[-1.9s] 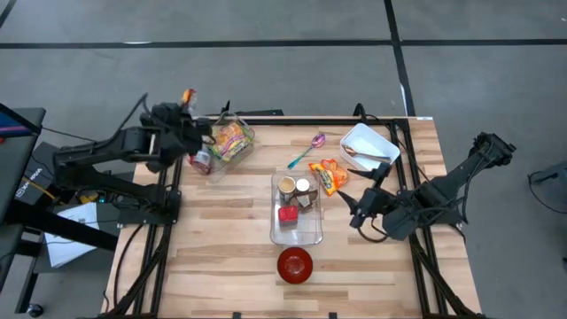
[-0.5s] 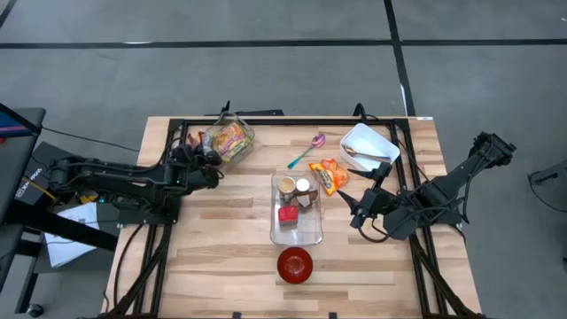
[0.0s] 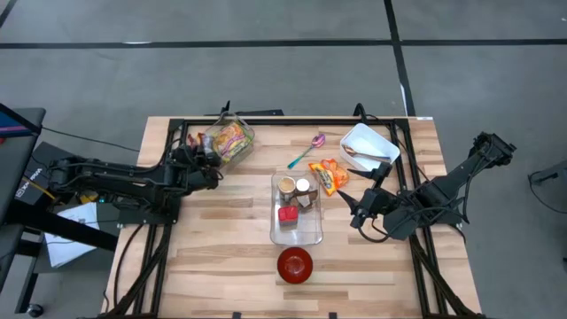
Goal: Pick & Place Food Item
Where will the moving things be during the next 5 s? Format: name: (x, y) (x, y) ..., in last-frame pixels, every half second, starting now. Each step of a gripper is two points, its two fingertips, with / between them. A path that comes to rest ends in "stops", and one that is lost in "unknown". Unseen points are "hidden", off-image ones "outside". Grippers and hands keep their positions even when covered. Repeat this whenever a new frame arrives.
robot's left gripper: (197, 145)/(202, 144) (192, 140)/(202, 139) (240, 160)/(243, 168) (246, 201)/(246, 213) (244, 192)/(246, 206) stops
robot's right gripper: (338, 190)/(347, 170) (338, 190)/(347, 170) (338, 191)/(347, 171) (342, 187)/(351, 169) (346, 191)/(356, 175) (353, 187)/(362, 173) (343, 188)/(350, 174) (339, 190)/(344, 176) (338, 191)/(343, 176) (339, 190)/(343, 178) (342, 185)/(343, 182)

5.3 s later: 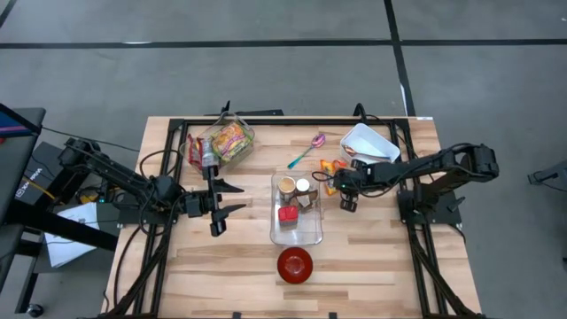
orange snack bag: (335, 175) (334, 179) (336, 188) (333, 196) (322, 200) (312, 205) (304, 205) (301, 208) stops
robot's left gripper: (244, 193)/(246, 205) (244, 193)/(246, 205) (245, 192)/(247, 205) (256, 203)/(258, 220) (301, 221)/(302, 234) (306, 227)/(306, 240) (306, 226)/(307, 239) (308, 216)/(309, 230) (309, 208)/(310, 223) (309, 210)/(310, 220) (310, 214)/(310, 216)
robot's right gripper: (344, 187)/(344, 187) (345, 189)/(345, 189) (351, 189)/(351, 189) (350, 189)/(350, 189) (336, 192)/(336, 192) (329, 196)/(329, 196) (316, 196)/(316, 196) (312, 200)/(312, 200) stops

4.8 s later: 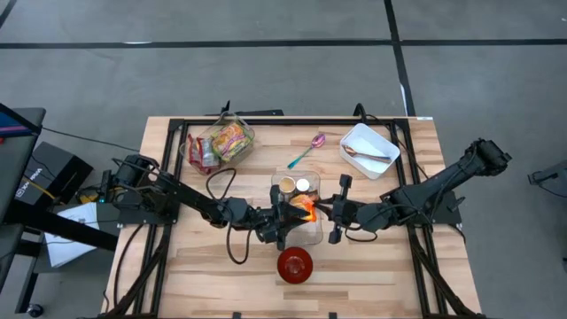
orange snack bag: (301, 209) (301, 209) (303, 211) (302, 207) (285, 192) (252, 169) (228, 147) (215, 139) (209, 139) stops
robot's left gripper: (310, 213)/(310, 217) (310, 215)/(310, 216) (310, 216)/(310, 216) (306, 211)/(306, 211) (288, 198)/(288, 198) (253, 167)/(253, 167) (227, 133)/(227, 133) (208, 129)/(208, 130) stops
robot's right gripper: (311, 203)/(311, 203) (310, 207)/(311, 205) (310, 214)/(313, 194) (312, 217)/(317, 194) (327, 229)/(330, 203) (331, 226)/(337, 201) stops

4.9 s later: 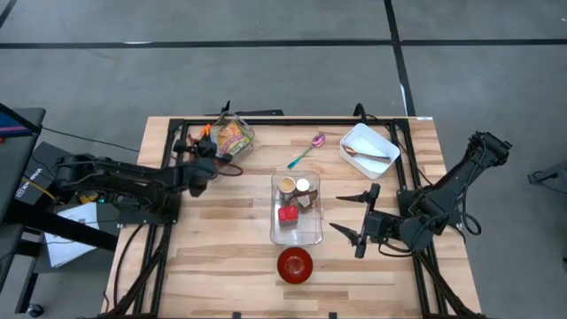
robot's left gripper: (207, 131)/(207, 131) (204, 134)/(204, 134) (205, 134)/(206, 134) (198, 131)/(205, 133) (193, 128)/(206, 131) (237, 148)/(243, 158) (241, 186)/(238, 200) (237, 182)/(235, 197) (237, 184)/(236, 198) (236, 183)/(235, 197) (236, 191)/(234, 204)
robot's right gripper: (330, 223)/(336, 198) (330, 223)/(336, 198) (330, 223)/(336, 198) (330, 223)/(336, 198) (330, 223)/(336, 198) (330, 223)/(336, 198) (330, 215)/(337, 191) (330, 175)/(341, 158) (331, 121)/(343, 112) (317, 126)/(328, 118) (316, 128)/(325, 117)

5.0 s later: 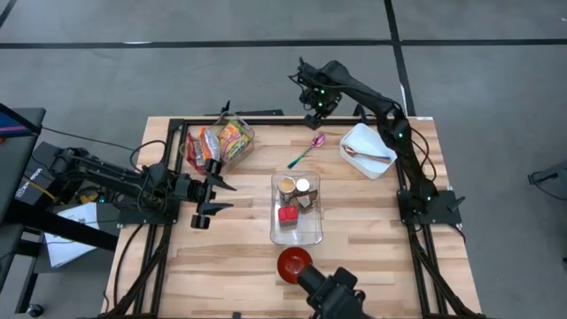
robot's right gripper: (316, 128)/(325, 117) (323, 129)/(331, 119) (319, 134)/(327, 125) (320, 136)/(328, 129) (322, 135)/(330, 128) (320, 134)/(328, 128) (323, 141)/(330, 135) (319, 139)/(326, 135) stops

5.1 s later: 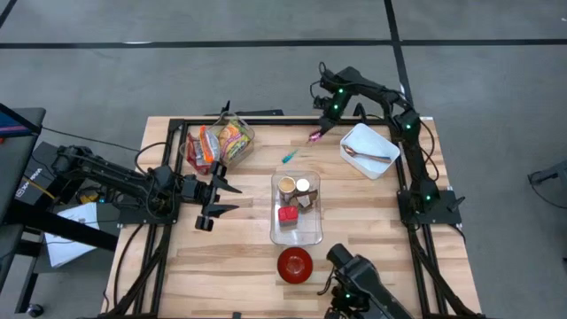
iridescent spoon: (303, 145) (306, 135) (317, 132) (327, 130) (330, 127) (327, 131) (335, 135) (349, 141) (362, 146) (369, 148) (370, 147)
robot's right gripper: (322, 134)/(322, 134) (326, 122)/(326, 122) (343, 120)/(343, 120) (352, 119)/(352, 119) (358, 118)/(358, 118) (350, 127)/(350, 127) (359, 130)/(359, 130) (378, 129)/(378, 129) (391, 141)/(391, 141) (392, 150)/(392, 150) (391, 148)/(391, 148)

